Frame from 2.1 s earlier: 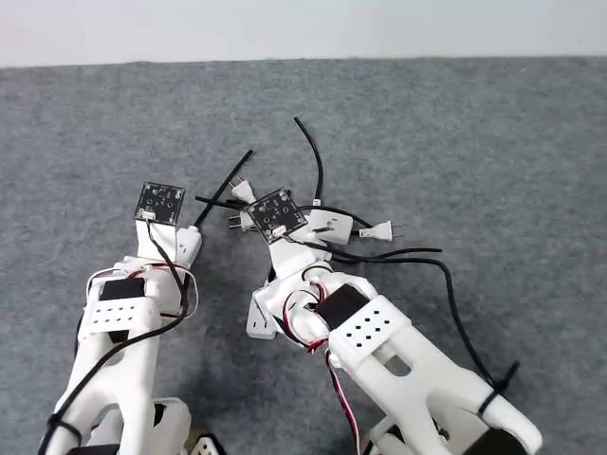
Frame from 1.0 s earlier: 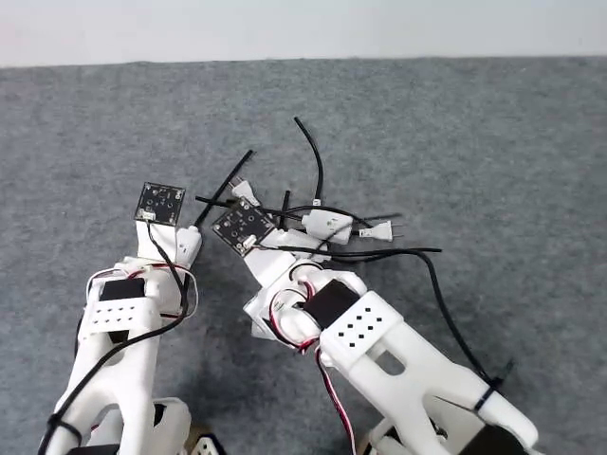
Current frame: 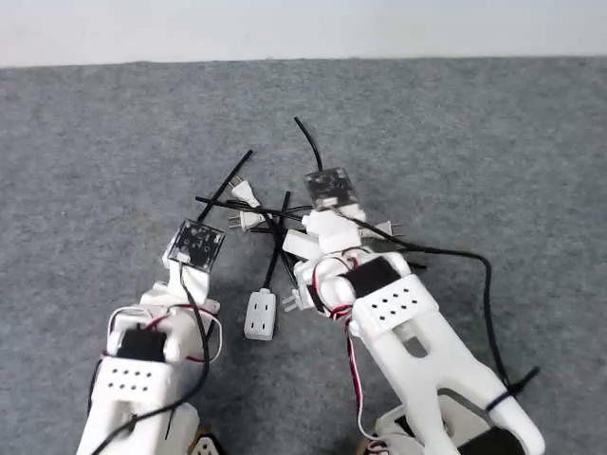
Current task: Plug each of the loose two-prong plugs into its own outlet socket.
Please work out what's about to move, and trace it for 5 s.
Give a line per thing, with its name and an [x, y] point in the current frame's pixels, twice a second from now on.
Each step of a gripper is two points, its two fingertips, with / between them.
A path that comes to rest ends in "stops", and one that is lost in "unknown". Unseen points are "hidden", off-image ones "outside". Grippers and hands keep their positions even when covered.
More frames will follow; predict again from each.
white two-prong plug with black cord: [343, 280] [344, 275] [352, 276] [383, 276] [447, 277] [501, 285] [518, 286] [511, 283] [505, 279] stops
right gripper: [327, 280]/[325, 285] [331, 278]/[328, 284] [341, 279]/[337, 283] [375, 281]/[369, 283] [440, 281]/[434, 283] [492, 289]/[487, 292] [507, 292]/[502, 294] [500, 289]/[496, 291] [494, 287]/[489, 289] stops

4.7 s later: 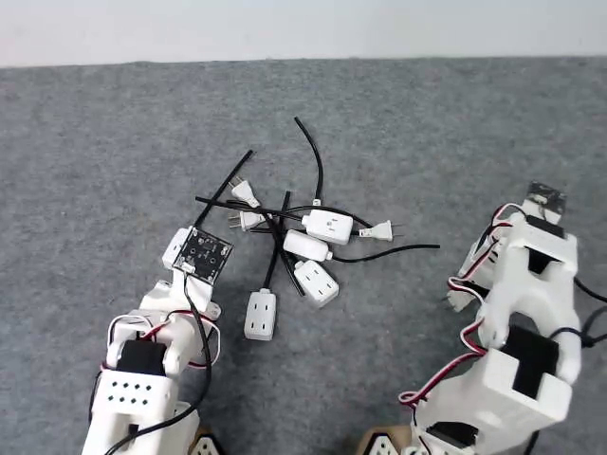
white two-prong plug with black cord: [501, 272] [505, 279] [505, 282] [507, 282] [440, 265] [485, 268] [503, 270] [502, 272] stops
right gripper: [490, 280]/[486, 282] [493, 286]/[488, 288] [493, 289]/[488, 291] [496, 289]/[491, 291] [454, 285]/[449, 288] [508, 289]/[503, 292] [530, 293]/[524, 296] [529, 296]/[523, 298] stops

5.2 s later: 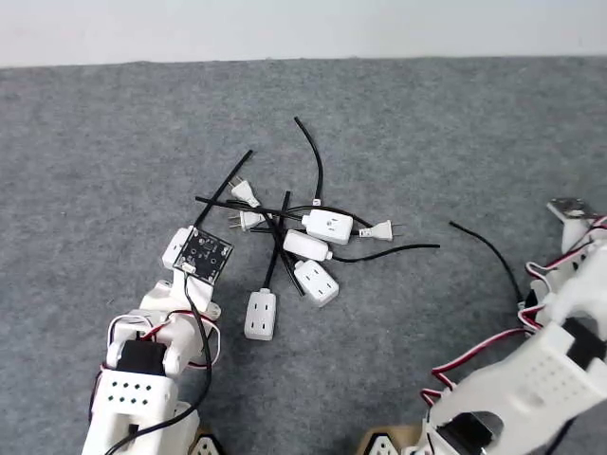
white two-prong plug with black cord: [499, 277] [499, 274] [499, 273] [497, 276] [496, 277] [497, 272] [494, 195] [336, 203] [281, 220] [260, 232] [240, 245]
left gripper: [178, 312]/[192, 317] [178, 312]/[192, 317] [178, 312]/[192, 317] [178, 312]/[192, 317] [178, 312]/[192, 317] [178, 313]/[192, 317] [175, 312]/[188, 318] [171, 313]/[182, 321] stops
right gripper: [533, 296]/[525, 301] [527, 292]/[520, 296] [523, 290]/[516, 293] [519, 294]/[514, 297] [517, 297]/[512, 300] [516, 291]/[510, 294] [505, 227]/[499, 227] [357, 240]/[351, 242] [306, 258]/[300, 261] [287, 272]/[281, 275] [268, 285]/[263, 288]

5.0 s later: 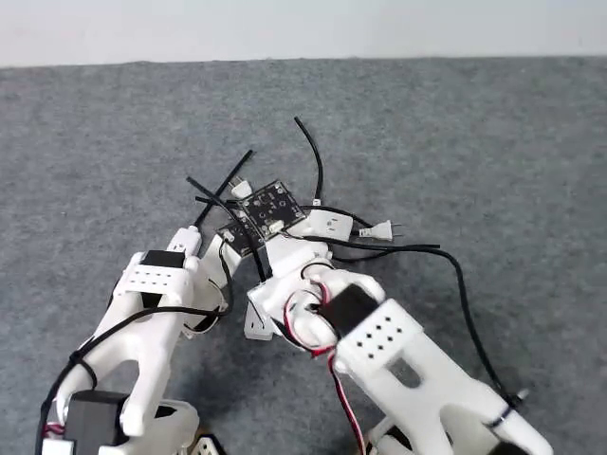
white two-prong plug with black cord: [240, 245] [254, 250] [268, 255] [266, 250] [267, 253] [267, 257] [268, 248] [259, 229] [240, 244] [237, 248] [246, 249]
left gripper: [171, 317]/[180, 325] [173, 309]/[184, 316] [175, 301]/[188, 306] [160, 275]/[174, 275] stops
right gripper: [268, 285]/[263, 288] [274, 286]/[268, 288] [279, 286]/[273, 288] [276, 282]/[270, 284] [275, 283]/[269, 285] [277, 285]/[271, 287] [281, 277]/[275, 279] [270, 258]/[265, 260] [252, 272]/[247, 274] [250, 276]/[245, 277] [259, 277]/[253, 278]

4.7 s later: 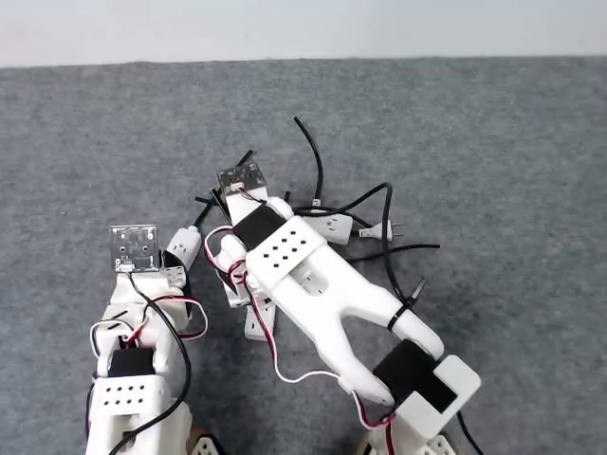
white two-prong plug with black cord: [238, 247] [252, 249] [305, 267] [384, 295] [391, 288] [393, 272] [398, 272] [398, 272] [397, 277] stops
right gripper: [251, 275]/[246, 277] [264, 278]/[258, 280] [317, 294]/[311, 296] [398, 319]/[393, 321] [402, 315]/[396, 317] [401, 291]/[392, 292] [409, 276]/[392, 277] [411, 269]/[396, 269] [408, 279]/[396, 279] stops

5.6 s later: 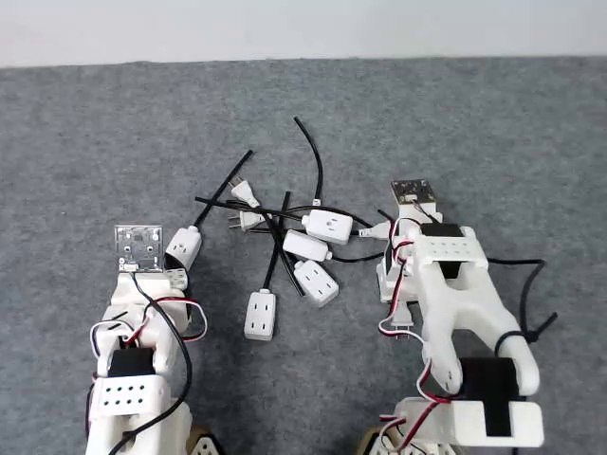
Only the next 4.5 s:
white two-prong plug with black cord: [396, 279] [391, 273] [356, 231] [307, 234] [259, 237] [249, 238] [257, 238] [258, 245] [263, 242] [266, 260]
left gripper: [160, 273]/[175, 273] [160, 279]/[174, 280] [159, 296]/[174, 300] [167, 306]/[180, 313] [176, 317]/[186, 326] [169, 307]/[180, 313] [154, 287]/[168, 288] [151, 283]/[166, 282] stops
right gripper: [405, 283]/[399, 283] [401, 284]/[395, 284] [374, 266]/[367, 268] [328, 270]/[322, 272] [283, 273]/[277, 276] [268, 274]/[263, 277] [270, 275]/[264, 277] [269, 281]/[264, 282] [271, 279]/[266, 281] [278, 290]/[272, 292]

